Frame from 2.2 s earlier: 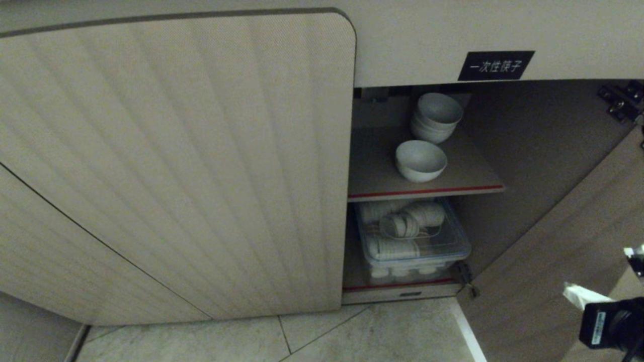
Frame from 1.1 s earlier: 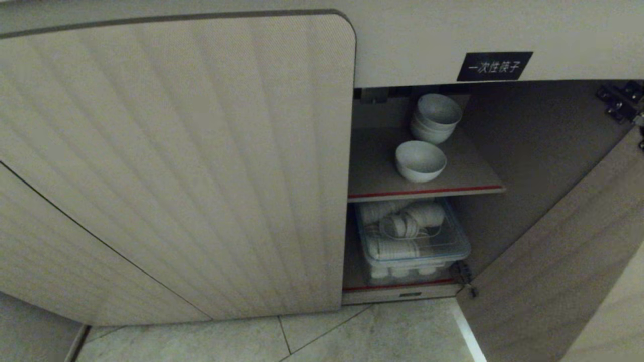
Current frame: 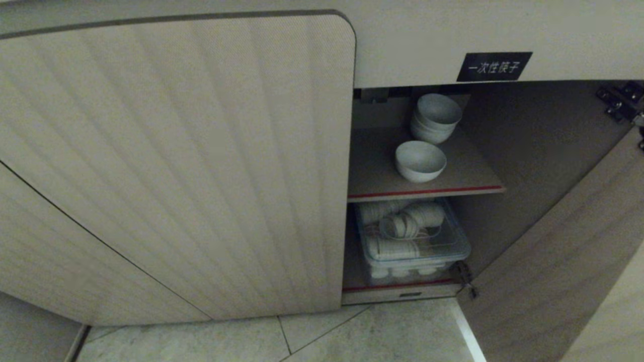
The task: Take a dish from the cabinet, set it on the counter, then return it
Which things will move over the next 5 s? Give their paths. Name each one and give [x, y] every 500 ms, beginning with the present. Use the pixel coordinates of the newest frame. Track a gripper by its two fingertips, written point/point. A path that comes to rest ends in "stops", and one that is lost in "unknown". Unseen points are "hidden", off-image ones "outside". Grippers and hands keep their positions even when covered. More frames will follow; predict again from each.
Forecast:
ribbed beige cabinet door: [578, 275] [578, 275] [578, 275] [572, 250] [566, 225] [560, 206] [555, 191] [554, 189] [557, 190] [547, 185] [529, 171]

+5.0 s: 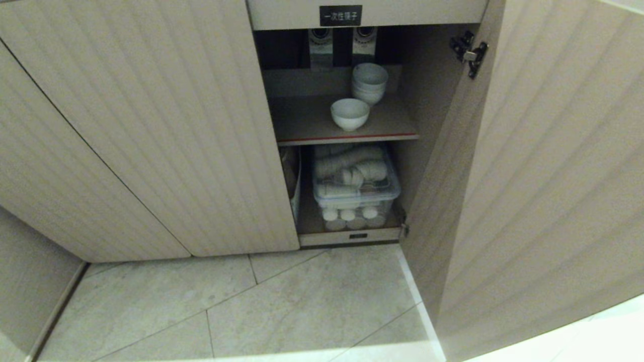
ribbed beige cabinet door: [529, 171] [525, 168] [521, 165] [513, 157] [500, 140] [496, 136] stops
robot's right gripper: outside outside outside outside outside outside outside outside [622, 218]/[624, 218] [602, 191]/[604, 190] [587, 179]/[589, 179]

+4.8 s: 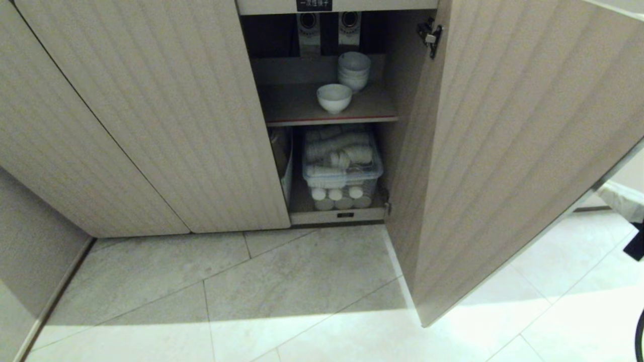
ribbed beige cabinet door: [496, 136] [495, 135] [491, 134] [488, 133] [483, 133] [475, 132] [469, 132] [462, 132] [445, 133] [419, 134] [385, 131]
robot's right gripper: [592, 183]/[594, 183] [585, 172]/[586, 172] [578, 164]/[579, 164] [561, 160]/[562, 160] [531, 157]/[531, 157] [503, 143]/[504, 143] [486, 130]/[487, 130] [475, 131]/[475, 131] [459, 112]/[460, 112] [432, 108]/[433, 108] [401, 110]/[402, 110]

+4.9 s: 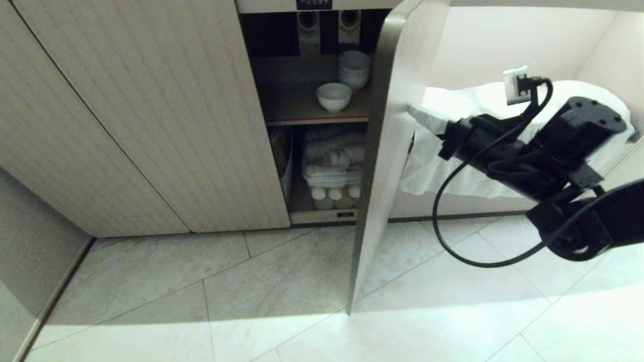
ribbed beige cabinet door: [391, 133] [368, 127] [358, 123] [350, 120] [341, 117] [340, 114] [339, 111] [338, 108] [339, 106] stops
robot's right gripper: [410, 109]/[411, 109] [381, 121]/[382, 121] [369, 125]/[370, 125] [378, 115]/[379, 115] [383, 119]/[384, 119] [384, 122]/[386, 121] [389, 126]/[390, 126] [402, 143]/[404, 143] [433, 185]/[434, 185] [482, 255]/[483, 254] [539, 284]/[541, 283]

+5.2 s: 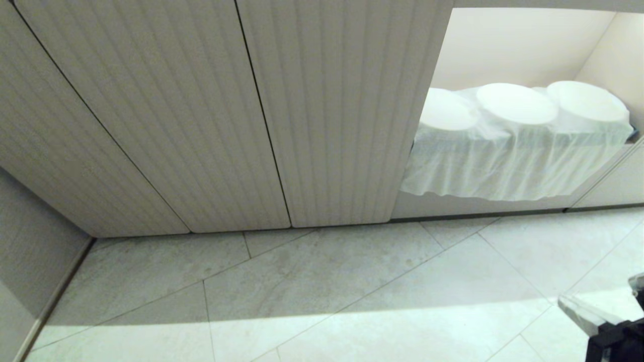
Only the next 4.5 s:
robot's right gripper: [562, 302]/[565, 302] outside outside outside stops

